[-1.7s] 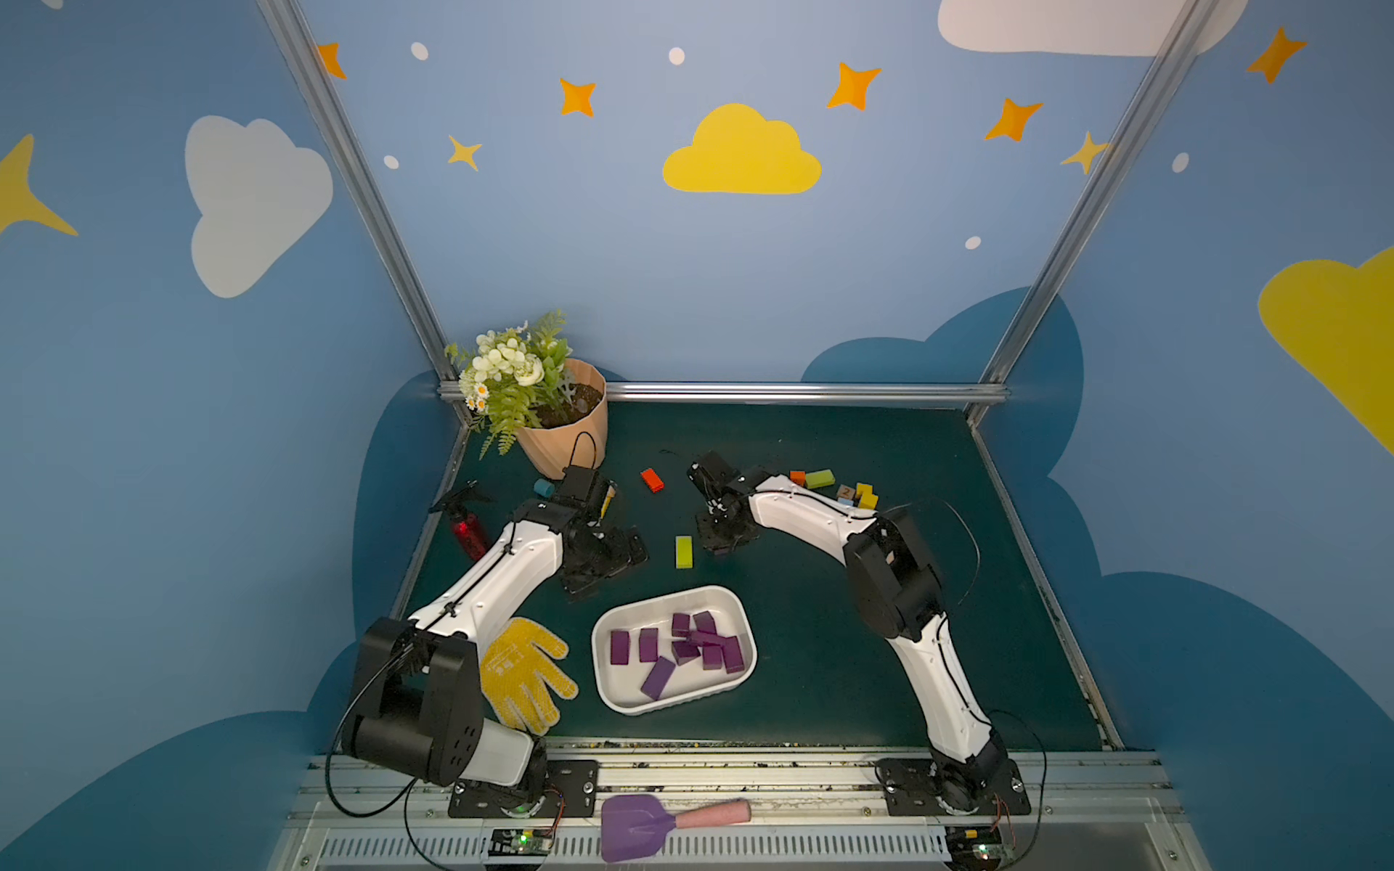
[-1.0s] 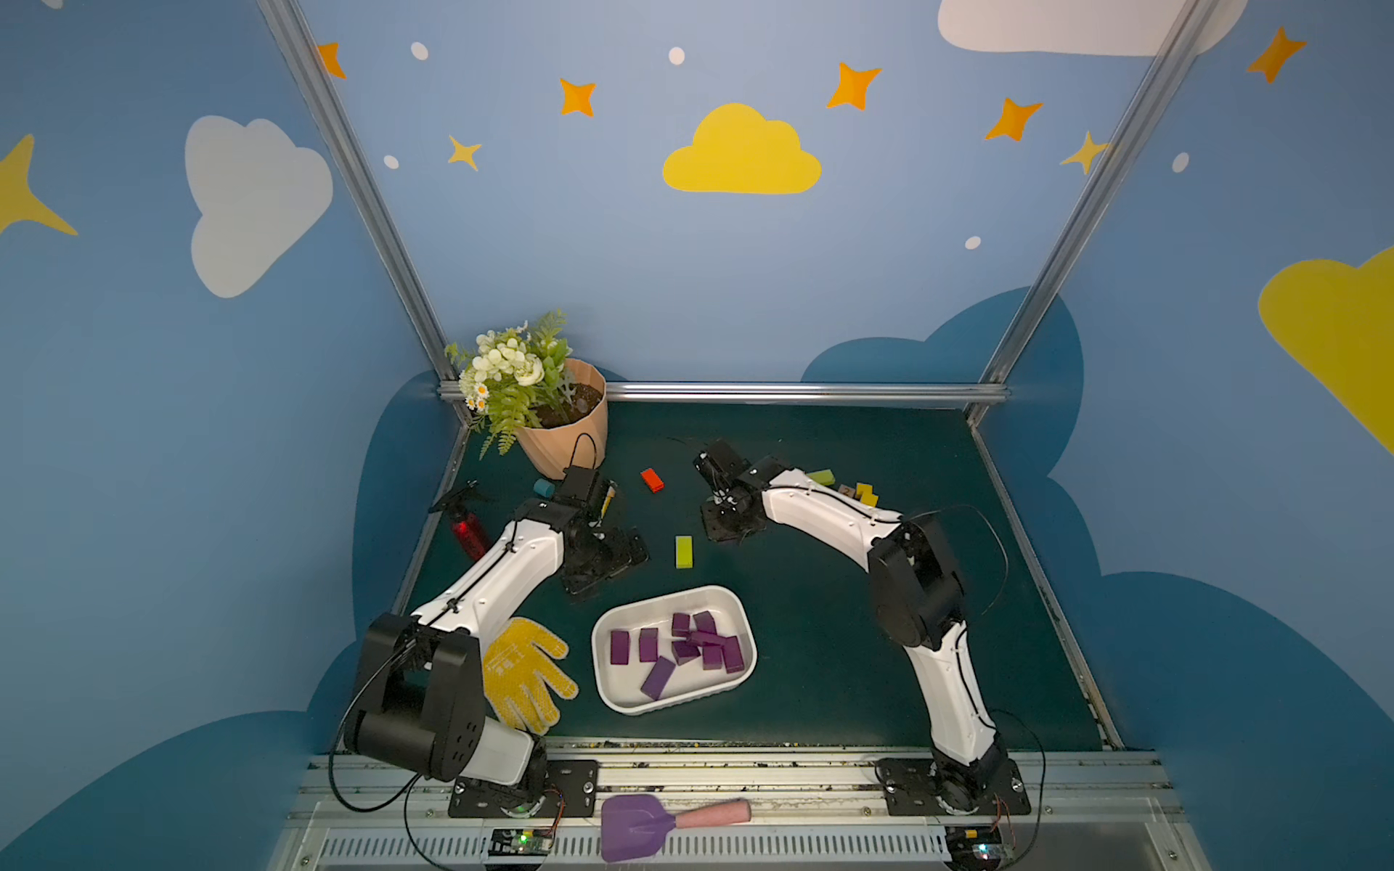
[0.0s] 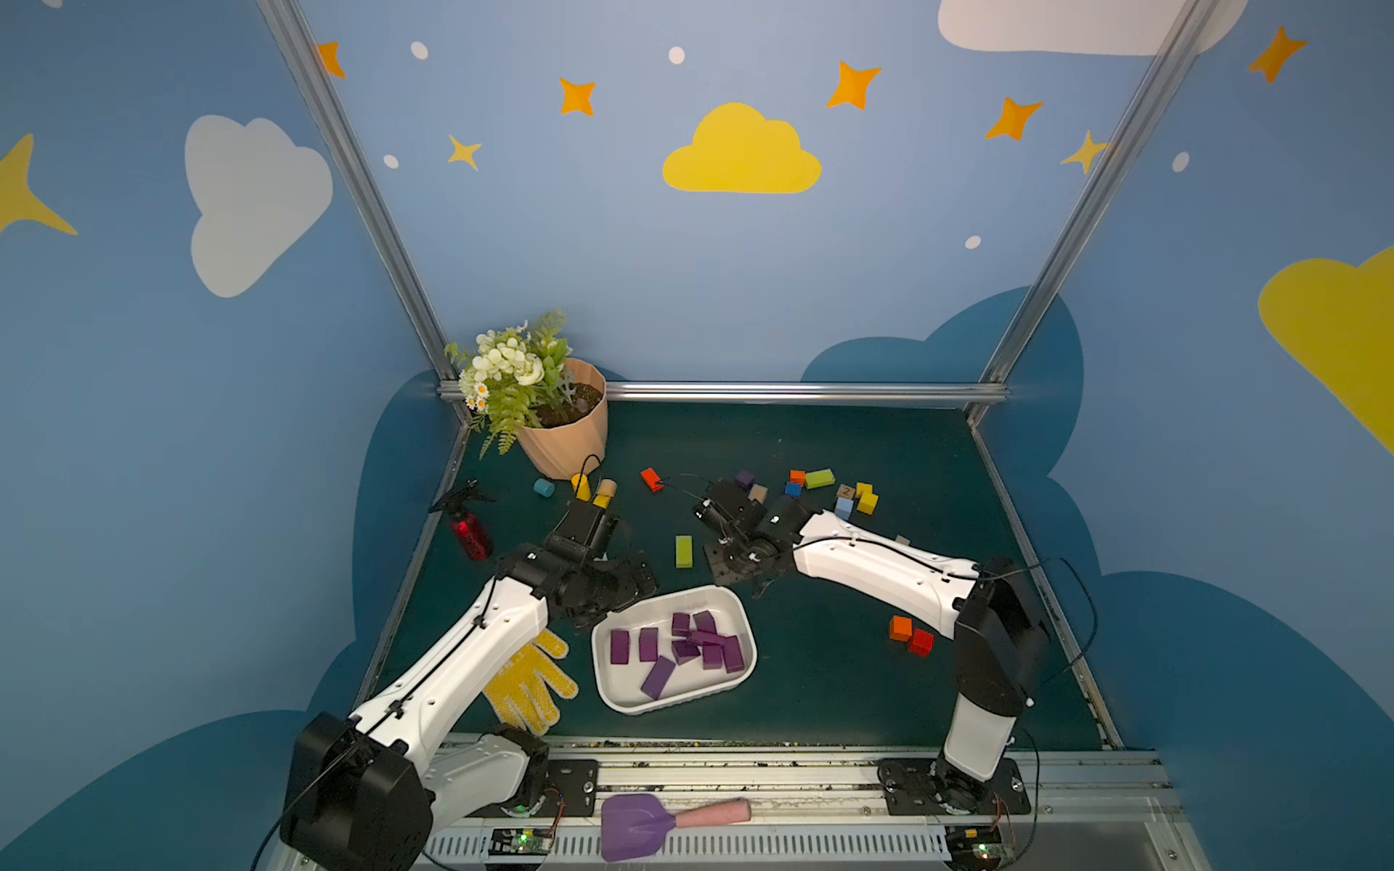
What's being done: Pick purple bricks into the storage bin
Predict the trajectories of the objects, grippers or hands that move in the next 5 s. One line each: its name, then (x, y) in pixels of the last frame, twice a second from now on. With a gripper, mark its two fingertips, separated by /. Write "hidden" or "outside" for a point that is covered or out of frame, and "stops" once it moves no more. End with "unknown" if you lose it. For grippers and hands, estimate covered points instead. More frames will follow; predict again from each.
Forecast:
left gripper: (656, 588)/(647, 566) (651, 592)/(642, 570) (645, 595)/(637, 573) (640, 599)/(632, 577) (636, 593)/(626, 571) (638, 582)/(626, 559) (644, 568)/(631, 544) (684, 540)/(679, 518) (730, 510)/(734, 490) (747, 501)/(749, 481) (739, 490)/(743, 471)
right gripper: (712, 564)/(721, 584) (708, 586)/(718, 604) (704, 608)/(715, 624) (699, 629)/(712, 645) (695, 627)/(710, 643) (710, 611)/(724, 633) (735, 587)/(746, 614) (762, 597)/(770, 626) (788, 612)/(795, 642) (799, 616)/(806, 649) (799, 604)/(808, 639)

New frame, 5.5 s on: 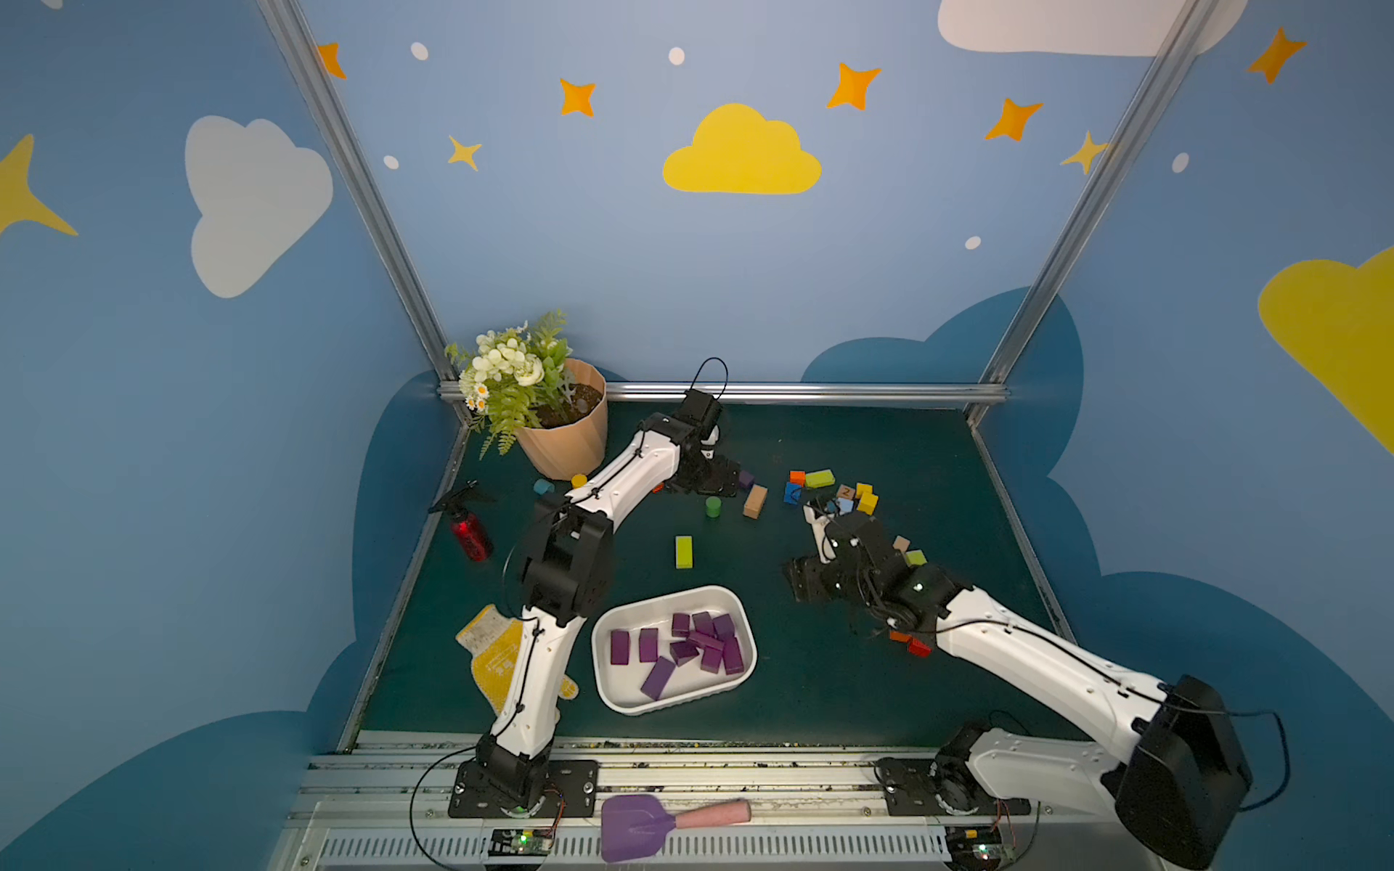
left gripper: (734, 488)/(736, 466) (706, 510)/(708, 483) (664, 555)/(664, 520) (649, 577)/(649, 540) (646, 574)/(648, 535) (642, 570)/(645, 533) (640, 569)/(644, 532) (638, 571)/(639, 532) (636, 573)/(634, 533) (631, 590)/(624, 553) (625, 608)/(614, 573)
right gripper: (788, 566)/(797, 599) (764, 496)/(773, 523) (756, 483)/(769, 505) (747, 473)/(760, 494) (739, 470)/(754, 491) (732, 469)/(745, 488) (731, 473)/(742, 488) (726, 462)/(738, 478) (721, 451)/(734, 468) (711, 494)/(724, 511) (701, 538)/(714, 553)

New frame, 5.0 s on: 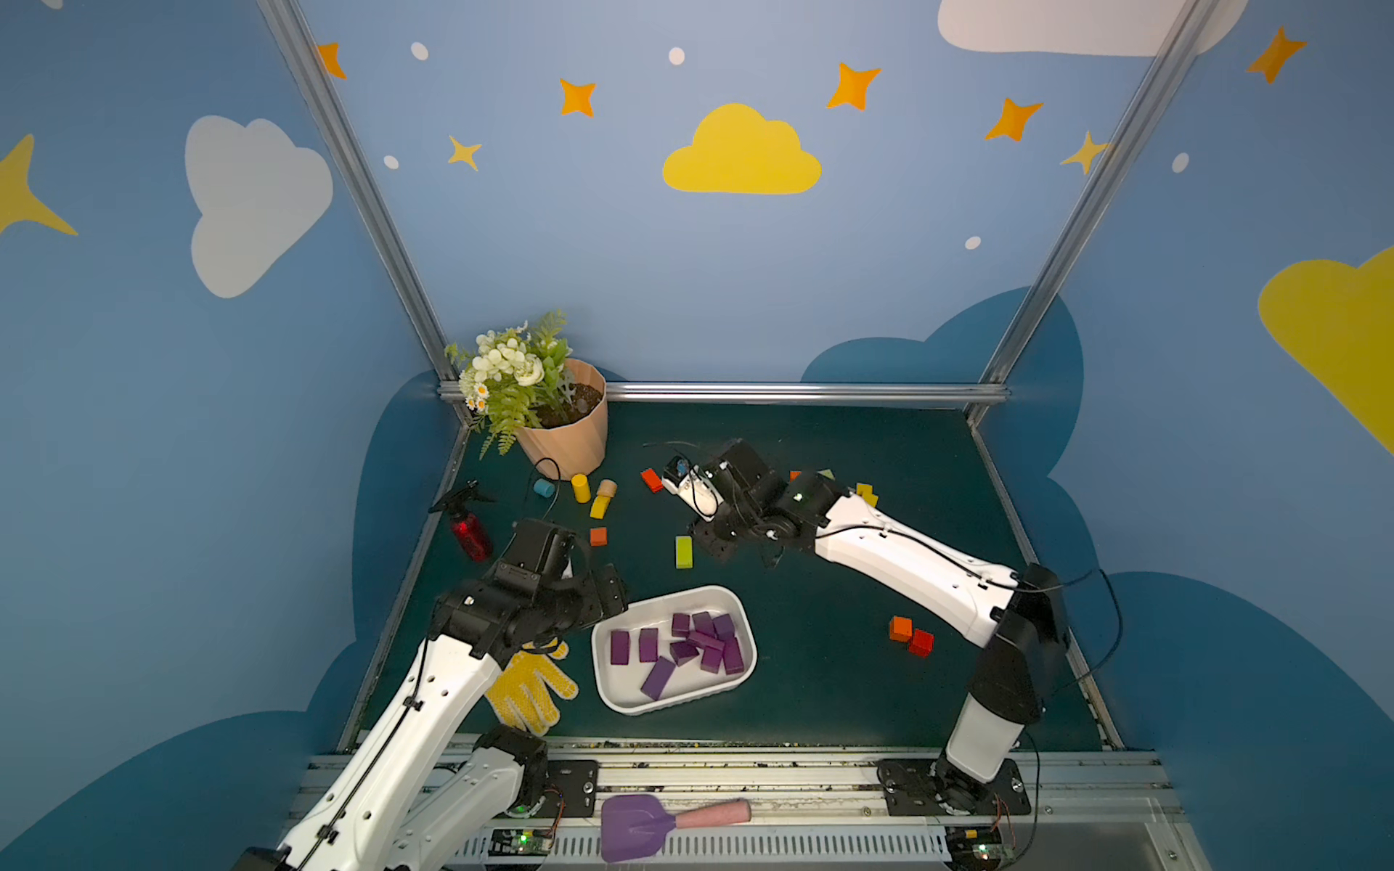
white storage bin: (673, 649) (673, 649) (673, 649) (673, 649) (673, 649) (673, 649) (673, 649) (689, 643) (728, 630) (756, 625) (756, 625)
purple brick: (723, 625) (723, 625) (723, 625) (723, 625) hidden hidden hidden (737, 624) (775, 617) (799, 610) (799, 610)
small dark purple cube: hidden hidden hidden hidden (677, 655) (677, 657) (677, 658) (690, 653) (723, 643) (749, 638) (749, 638)
left gripper: (625, 608)/(614, 573) (621, 617)/(608, 583) (619, 620)/(607, 589) (623, 618)/(612, 590) (630, 614)/(619, 590) (634, 612)/(622, 590) (636, 612)/(624, 589) (637, 612)/(626, 588) (640, 611)/(629, 587) (651, 609)/(640, 582) (667, 611)/(658, 582)
right gripper: (701, 538)/(714, 553) (706, 577)/(722, 594) (711, 602)/(728, 620) (704, 616)/(722, 636) (689, 636)/(709, 655) (687, 642)/(707, 662) (705, 624)/(722, 645) (740, 608)/(752, 629) (786, 602)/(795, 625) (820, 569)/(829, 595) (821, 514)/(827, 544)

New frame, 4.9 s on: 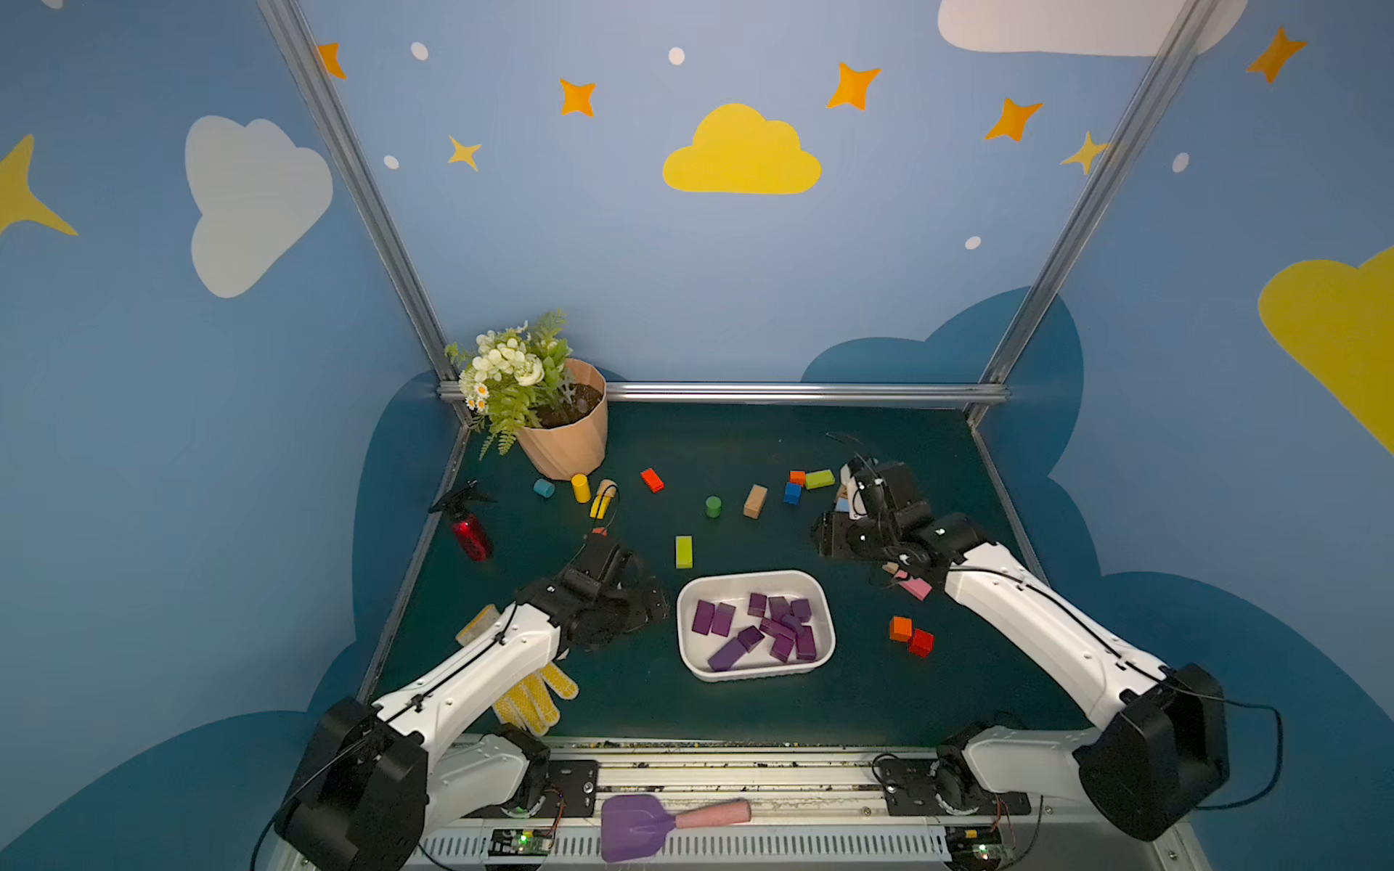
left gripper: (666, 614)/(658, 586) (667, 597)/(659, 563) (652, 571)/(647, 535) (613, 574)/(605, 542) (590, 562)/(581, 534) stops
right gripper: (817, 527)/(823, 555) (841, 474)/(843, 507) (872, 468)/(873, 502) (895, 498)/(892, 529) (910, 528)/(903, 556) (904, 534)/(897, 560) (898, 540)/(891, 564) stops

